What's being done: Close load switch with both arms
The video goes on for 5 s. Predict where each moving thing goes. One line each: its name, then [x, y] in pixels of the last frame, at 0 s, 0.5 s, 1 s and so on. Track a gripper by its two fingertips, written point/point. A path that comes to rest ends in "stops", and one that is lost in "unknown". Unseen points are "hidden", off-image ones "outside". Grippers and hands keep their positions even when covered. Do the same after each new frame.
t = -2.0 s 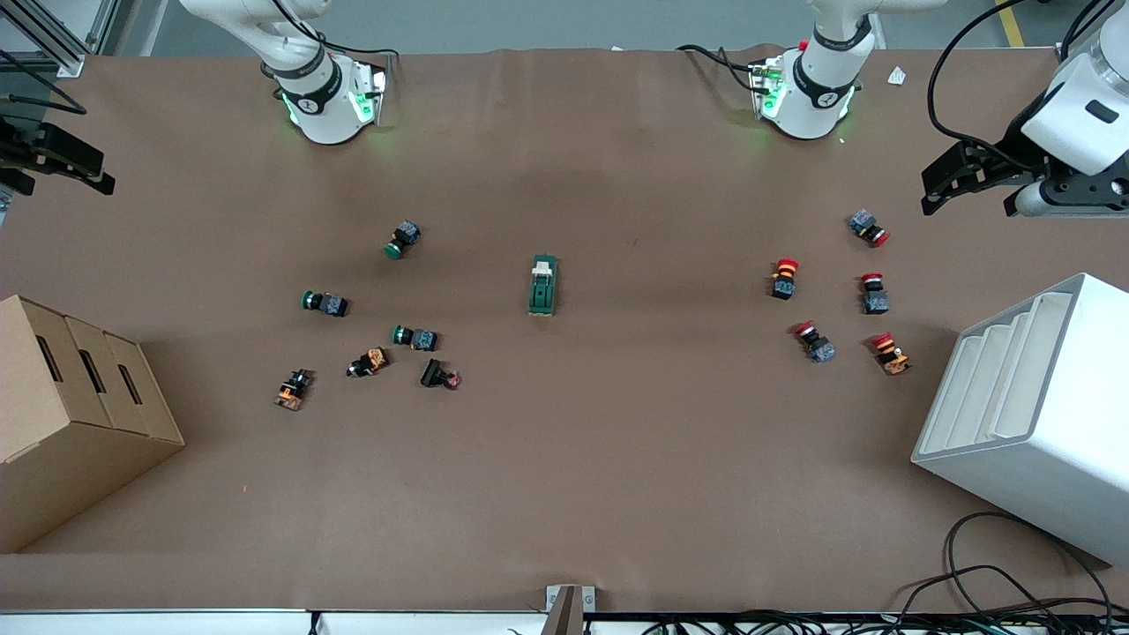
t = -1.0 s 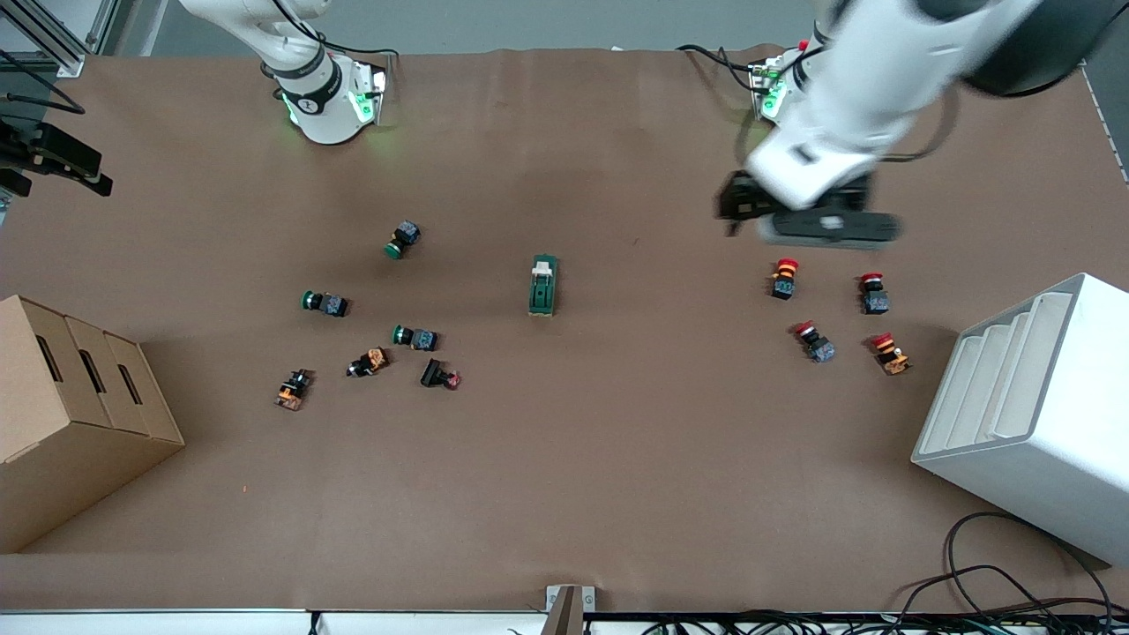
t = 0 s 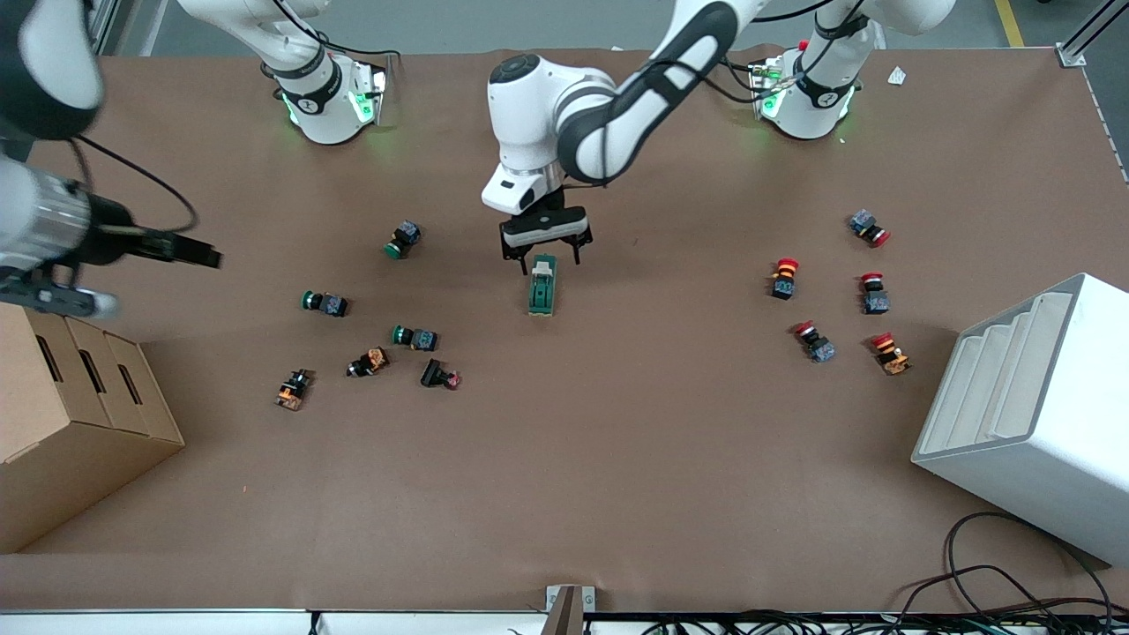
robot's right gripper: [159, 251]/[216, 260] [322, 272]/[368, 297] [441, 282]/[483, 307] [496, 282]/[533, 306] [513, 275]/[550, 298] [532, 261]/[568, 284] [537, 264]/[572, 288] [538, 264]/[571, 290] [535, 280]/[568, 309] [538, 285]/[571, 314] [538, 300]/[569, 330]

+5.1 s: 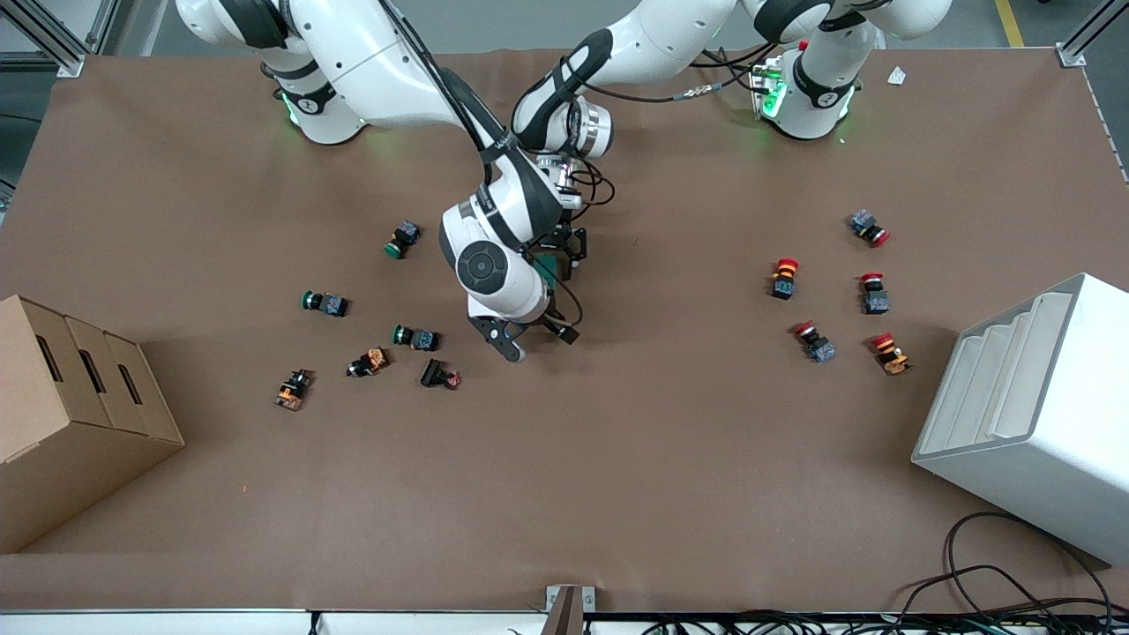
robot's left gripper: [525, 275]/[567, 280] [525, 276]/[567, 281] [525, 277]/[566, 281] [512, 271]/[555, 269] [514, 277]/[562, 268] [566, 284]/[623, 270] [679, 321]/[745, 307] [833, 313]/[904, 307] [926, 236]/[1006, 234] [925, 192]/[1000, 192] [924, 182]/[1000, 184]
robot's right gripper: [538, 302]/[569, 331] [535, 319]/[567, 347] [414, 357]/[458, 377] [253, 369]/[306, 371] [145, 342]/[204, 344] [119, 322]/[185, 324] [104, 290]/[171, 291] [89, 289]/[158, 291] [72, 282]/[143, 284] [79, 255]/[150, 257] [67, 226]/[139, 228]

